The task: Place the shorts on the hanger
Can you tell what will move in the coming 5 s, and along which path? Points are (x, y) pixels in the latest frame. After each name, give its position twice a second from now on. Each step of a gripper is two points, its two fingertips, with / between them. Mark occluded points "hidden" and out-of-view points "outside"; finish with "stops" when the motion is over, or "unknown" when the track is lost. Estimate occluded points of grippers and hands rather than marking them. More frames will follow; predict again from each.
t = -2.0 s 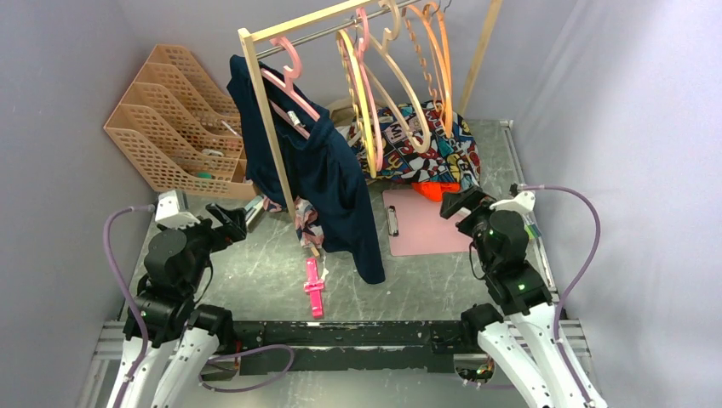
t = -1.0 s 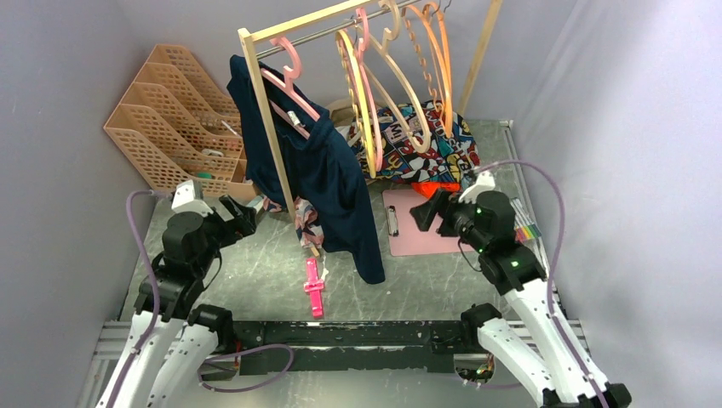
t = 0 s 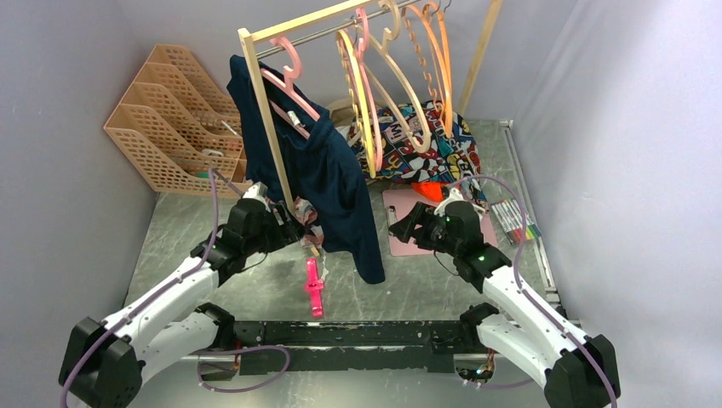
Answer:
pink patterned shorts: (302, 216) (302, 216) (302, 216) (301, 216) (299, 212) (289, 208) (239, 236) (220, 269) (238, 260) (250, 276) (259, 276)
robot's left gripper: (287, 238)/(306, 230) (296, 223)/(308, 216) (302, 215)/(302, 214) (285, 216)/(286, 216) (286, 211)/(286, 211) (262, 208)/(263, 208) (183, 165)/(183, 166) (143, 150)/(143, 151) (190, 139)/(190, 140) (227, 190)/(227, 190) (232, 197)/(232, 197)
robot's right gripper: (391, 227)/(410, 232) (392, 228)/(411, 233) (391, 230)/(410, 234) (386, 235)/(404, 229) (390, 248)/(398, 225) (390, 243)/(397, 215) (386, 240)/(386, 206) (381, 237)/(380, 204) (346, 226)/(353, 198) (289, 296)/(294, 257) (269, 282)/(282, 257)

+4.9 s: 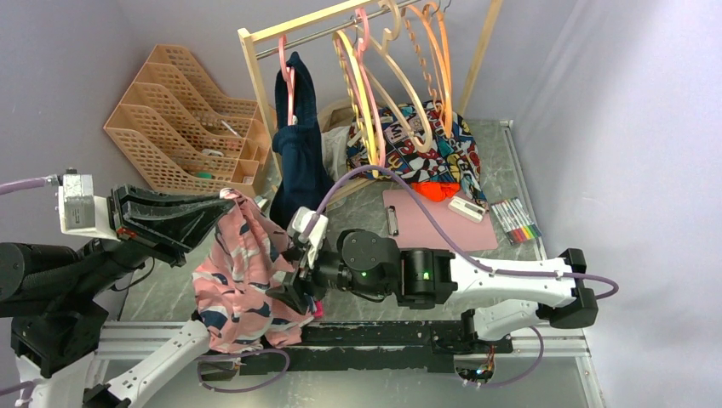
pink patterned shorts: (250, 278) (301, 264) (359, 270) (376, 288) (368, 298) (360, 298) (359, 296) (357, 295) (349, 292) (339, 292) (330, 300)
robot's left gripper: (231, 196)/(232, 197) (205, 186)/(205, 187) (316, 172)/(319, 190) (266, 210)/(277, 239) (260, 224)/(276, 242) (230, 222)/(249, 239) (231, 224)/(254, 238) (243, 229)/(266, 238) (245, 235)/(268, 242) (228, 229)/(251, 238) (211, 226)/(235, 235)
robot's right gripper: (267, 290)/(282, 257) (327, 231)/(327, 231) (394, 217)/(394, 217) (374, 244)/(374, 244) (300, 245)/(300, 245) (282, 218)/(283, 217) (306, 268)/(324, 237) (333, 349)/(343, 318) (337, 320)/(345, 307) (287, 265)/(287, 265) (290, 275)/(309, 253)

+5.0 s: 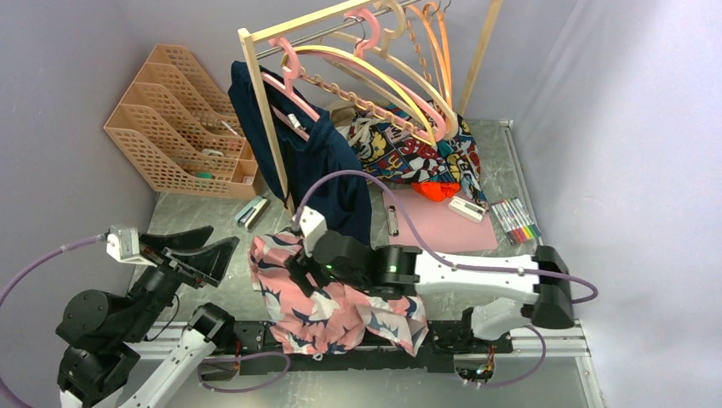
pink patterned shorts: (329, 300) (329, 294) (329, 291) (319, 291) (314, 291) (314, 291) (316, 291) (335, 290) (353, 288) (357, 280) (358, 279)
robot's left gripper: (212, 226)/(235, 235) (231, 227)/(255, 233) (236, 228)/(260, 233) (235, 230)/(259, 235) (221, 234)/(245, 233) (183, 240)/(208, 234) (172, 249)/(197, 243) (193, 241)/(218, 242) (275, 243)/(289, 259) (291, 254)/(301, 274) (298, 243)/(308, 265)
robot's right gripper: (290, 276)/(310, 254) (321, 333)/(333, 308) (310, 300)/(310, 300) (309, 264)/(330, 247) (283, 313)/(292, 287) (251, 319)/(260, 293) (257, 304)/(262, 289) (284, 257)/(284, 257) (338, 238)/(338, 238) (356, 227)/(356, 227) (353, 228)/(353, 228)

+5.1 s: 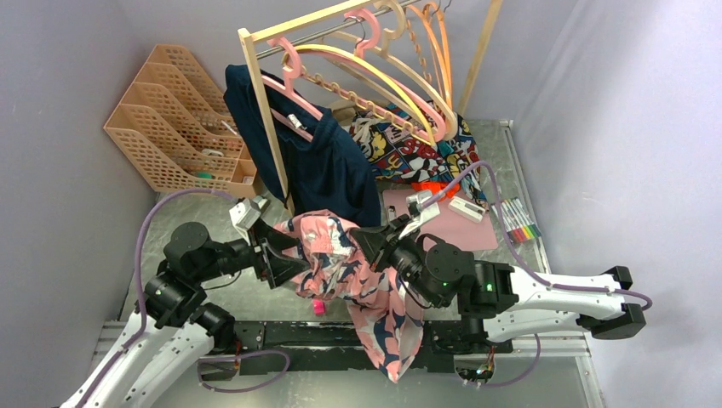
pink patterned shorts: (358, 280) (361, 283) (363, 282) (363, 283) (360, 285) (361, 286) (362, 286) (363, 281) (363, 282) (362, 278) (309, 214)
robot's left gripper: (298, 242)/(309, 264) (323, 257)/(333, 283) (330, 263)/(334, 270) (335, 242)/(335, 243) (332, 236)/(332, 236) (332, 236)/(332, 237) (308, 234)/(331, 258) (304, 266)/(321, 275) (323, 289)/(343, 297) (327, 267)/(328, 267) (229, 167)/(229, 168)
robot's right gripper: (353, 228)/(353, 228) (354, 229)/(354, 229) (374, 232)/(374, 232) (359, 261)/(382, 241) (342, 250)/(362, 227) (340, 233)/(359, 218) (362, 221)/(362, 221) (392, 226)/(392, 226) (391, 227)/(391, 227) (391, 224)/(391, 224) (418, 168)/(418, 168)

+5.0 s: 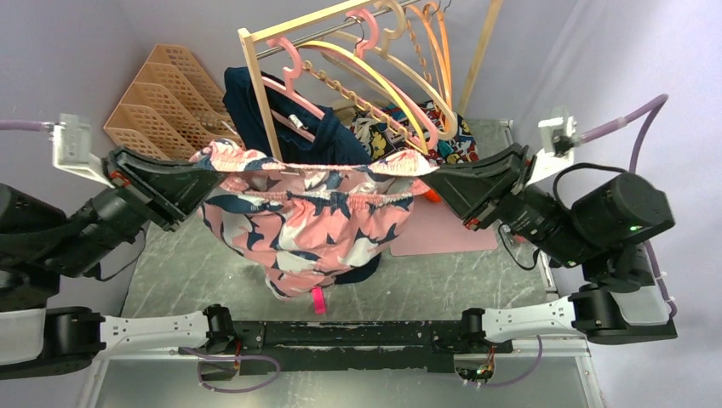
pink patterned shorts: (309, 214) (298, 205) (279, 214) (294, 252) (304, 271) (309, 282) (313, 294) (321, 282) (326, 280) (315, 267) (294, 251)
robot's left gripper: (228, 167)/(228, 167) (211, 134)/(212, 134) (190, 159)/(190, 159) (244, 177)/(245, 177) (268, 215)/(268, 216) (277, 224)/(277, 224) (278, 225)/(278, 225) (256, 229)/(257, 229) (265, 257)/(265, 258) (176, 204)/(176, 205) (199, 200)/(199, 201)
robot's right gripper: (419, 168)/(419, 167) (392, 173)/(392, 173) (400, 184)/(400, 184) (395, 205)/(395, 204) (374, 270)/(378, 266) (364, 280)/(383, 264) (352, 271)/(373, 258) (372, 236)/(372, 236) (392, 253)/(392, 253) (423, 184)/(423, 183) (412, 167)/(412, 167)

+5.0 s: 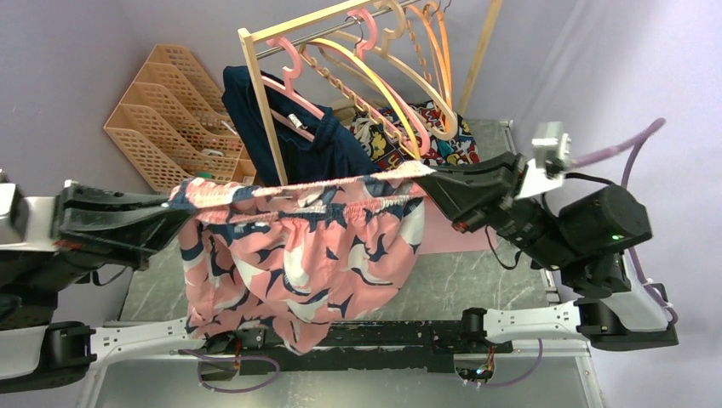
pink patterned shorts: (293, 250) (323, 222) (338, 226) (339, 272) (340, 293) stops
robot's left gripper: (200, 200)/(200, 200) (244, 149)/(244, 150) (232, 160)/(232, 160) (288, 253)/(288, 253) (308, 282)/(308, 282) (300, 289)/(301, 289) (299, 286)/(299, 286) (297, 285)/(298, 285) (287, 281)/(287, 281) (279, 273)/(280, 273) (279, 272)/(280, 272)
robot's right gripper: (411, 166)/(411, 166) (415, 141)/(415, 141) (428, 152)/(429, 152) (392, 243)/(392, 243) (379, 283)/(380, 282) (360, 288)/(374, 274) (347, 315)/(352, 307) (347, 330)/(358, 308) (356, 329)/(376, 299) (353, 318)/(376, 289) (340, 318)/(361, 289)

